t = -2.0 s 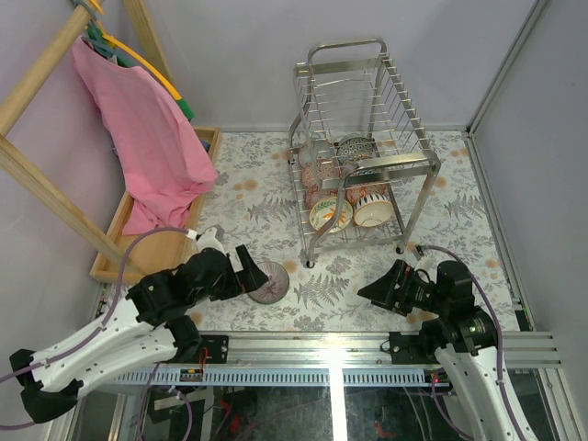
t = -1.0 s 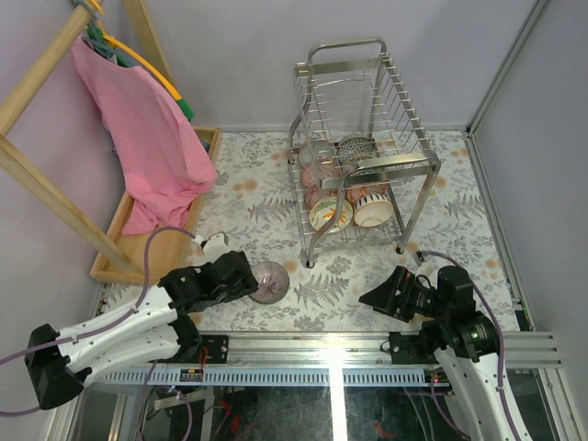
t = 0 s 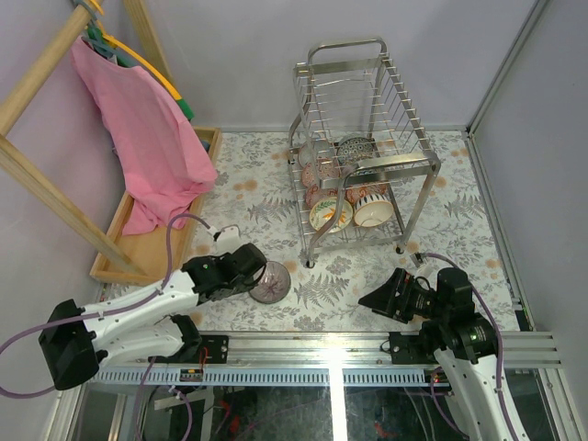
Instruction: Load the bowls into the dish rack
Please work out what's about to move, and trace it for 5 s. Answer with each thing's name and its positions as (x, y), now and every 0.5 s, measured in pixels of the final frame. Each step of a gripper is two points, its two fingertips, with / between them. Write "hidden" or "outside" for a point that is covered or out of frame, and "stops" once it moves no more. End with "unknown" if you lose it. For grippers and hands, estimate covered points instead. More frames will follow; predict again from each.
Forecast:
purple striped bowl: (270, 282) (270, 278) (270, 275) (267, 275) (268, 275) (269, 275) (268, 275) (268, 275) (268, 275) (270, 272) (284, 271)
robot's left gripper: (250, 281)/(251, 281) (254, 273)/(254, 273) (252, 271)/(252, 271) (250, 271)/(250, 271) (251, 269)/(251, 269) (251, 269)/(252, 269) (249, 269)/(254, 269) (248, 269)/(253, 269) (249, 274)/(251, 274) (251, 273)/(251, 273) (261, 267)/(261, 267)

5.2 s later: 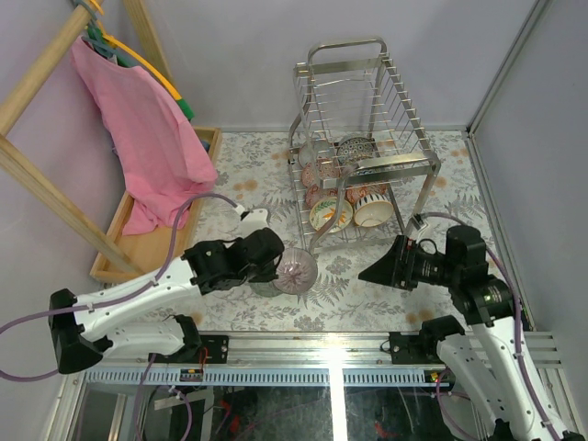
purple striped bowl: (295, 271) (328, 275) (361, 278) (356, 222) (351, 165) (346, 111) (341, 77) (337, 74) (336, 66) (339, 54) (341, 52)
robot's left gripper: (276, 269)/(276, 269) (308, 276)/(308, 276) (340, 270)/(340, 270) (345, 262)/(345, 262) (309, 174)/(309, 174) (305, 78)/(305, 78) (315, 68)/(315, 68) (307, 60)/(307, 60) (315, 53)/(315, 53) (316, 42)/(316, 42) (322, 42)/(322, 42)
robot's right gripper: (359, 274)/(371, 277) (366, 268)/(381, 269) (373, 275)/(388, 276) (384, 269)/(405, 269) (398, 266)/(418, 265) (401, 278)/(419, 279) (389, 277)/(407, 280) (377, 276)/(394, 280) (369, 275)/(386, 281) (366, 279)/(383, 285) (363, 281)/(380, 287)

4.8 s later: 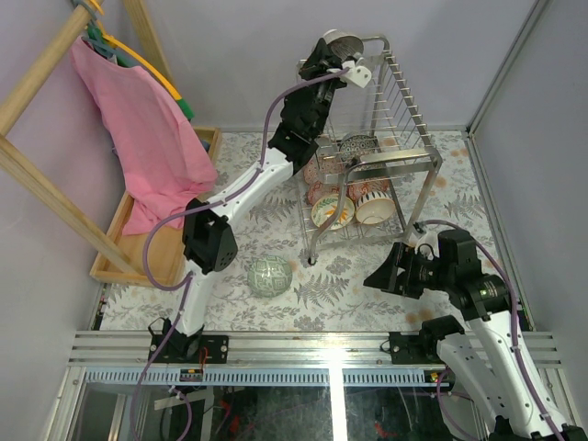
purple striped bowl: (341, 50) (340, 58) (339, 67) (338, 75) (349, 77) (358, 80) stops
robot's left gripper: (317, 41)/(317, 41) (324, 50)/(324, 50) (325, 55)/(325, 55) (331, 57)/(333, 62) (341, 69)/(348, 81) (346, 82)/(357, 102) (341, 79)/(361, 105) (327, 72)/(352, 99) (346, 109)/(357, 119) (369, 141)/(375, 144) (358, 154)/(363, 158)
robot's right gripper: (364, 281)/(380, 287) (363, 282)/(379, 288) (363, 284)/(378, 290) (362, 284)/(377, 289) (361, 283)/(377, 289) (362, 282)/(377, 288) (380, 261)/(396, 259) (404, 199)/(427, 197) (395, 122)/(414, 125) (390, 137)/(404, 142) (385, 156)/(397, 156)

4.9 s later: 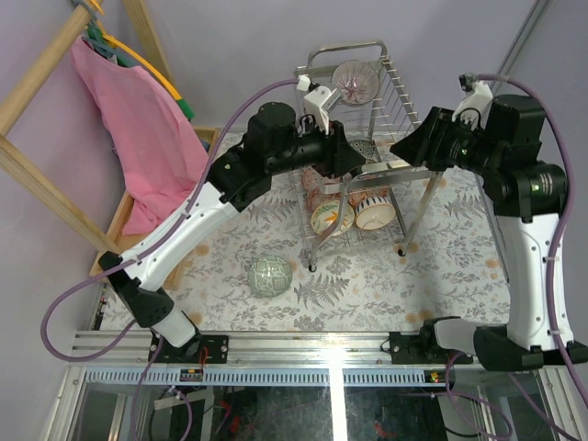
purple striped bowl: (356, 82) (356, 82) (356, 82) (356, 82) (352, 86) (352, 90) (354, 99) (351, 103) stops
two-tier metal dish rack: (362, 157) (362, 157) (362, 157) (362, 157) (357, 161) (356, 164) (355, 172) (350, 176) stops
robot's left gripper: (359, 153)/(364, 156) (362, 162)/(375, 171) (354, 169)/(370, 180) (354, 173)/(359, 177) (342, 177)/(347, 181) (339, 181)/(345, 186) (334, 194)/(339, 199) (324, 201)/(329, 206) (315, 196)/(333, 210) (308, 144)/(338, 161) (302, 93)/(329, 103)
robot's right gripper: (390, 149)/(403, 150) (378, 185)/(394, 186) (432, 190)/(456, 196) (417, 213)/(441, 219) (413, 202)/(434, 207) (411, 211)/(418, 212) (411, 230)/(417, 231) (422, 240)/(428, 240) (426, 147)/(443, 145) (356, 98)/(375, 96) (357, 99)/(374, 96)

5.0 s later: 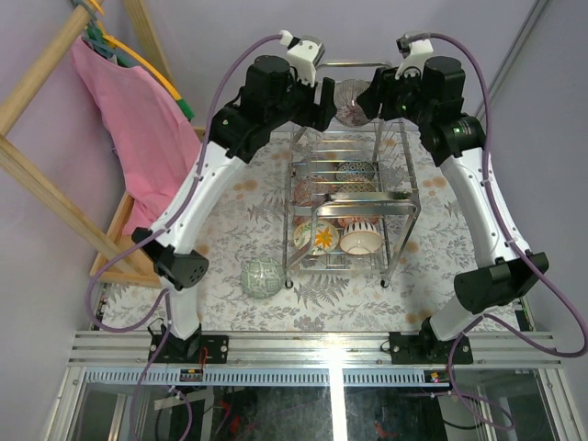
purple striped bowl: (351, 103) (354, 103) (355, 104) (354, 106) (358, 107) (361, 105) (352, 92) (345, 83) (347, 90) (346, 92) (351, 97)
robot's left gripper: (303, 94)/(330, 104) (316, 85)/(338, 94) (330, 89)/(338, 93) (333, 89)/(333, 89) (345, 87)/(345, 87) (344, 82)/(344, 82) (335, 73)/(335, 73) (321, 58)/(321, 58) (335, 71)/(335, 71) (336, 73)/(336, 74) (349, 79)/(350, 83)
robot's right gripper: (358, 98)/(375, 95) (359, 102)/(373, 99) (380, 103)/(395, 99) (380, 124)/(395, 120) (392, 156)/(405, 154) (397, 177)/(409, 175) stops

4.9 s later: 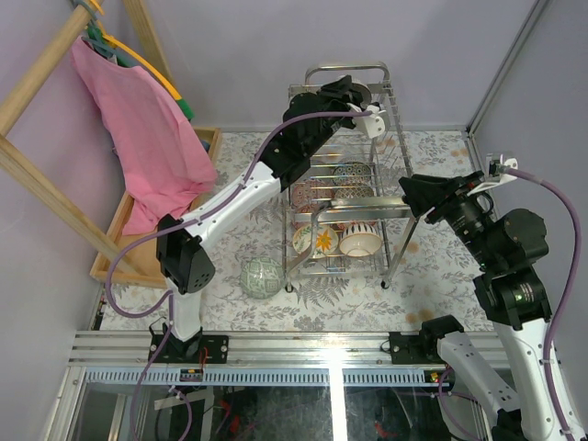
purple striped bowl: (350, 96) (354, 105) (353, 114) (353, 120) stops
green patterned bowl: (263, 277) (263, 277) (263, 277) (263, 277) (263, 277) (263, 277) (263, 277) (263, 277) (263, 277) (261, 272) (261, 232)
robot's left gripper: (346, 78)/(348, 81) (364, 94)/(366, 100) (357, 97)/(362, 116) (347, 81)/(358, 111) (286, 64)/(322, 95) (227, 140)/(266, 141) (229, 232)/(261, 227) (230, 264)/(260, 254) (238, 284)/(257, 277) (246, 280)/(246, 280) (242, 218)/(242, 218)
robot's right gripper: (399, 178)/(411, 176) (398, 177)/(410, 174) (397, 176)/(410, 172) (394, 176)/(408, 172) (391, 175)/(411, 174) (422, 186)/(448, 186) (426, 222)/(451, 220) (423, 238)/(446, 234) (418, 246)/(441, 241) (413, 246)/(436, 242) (417, 243)/(439, 238)

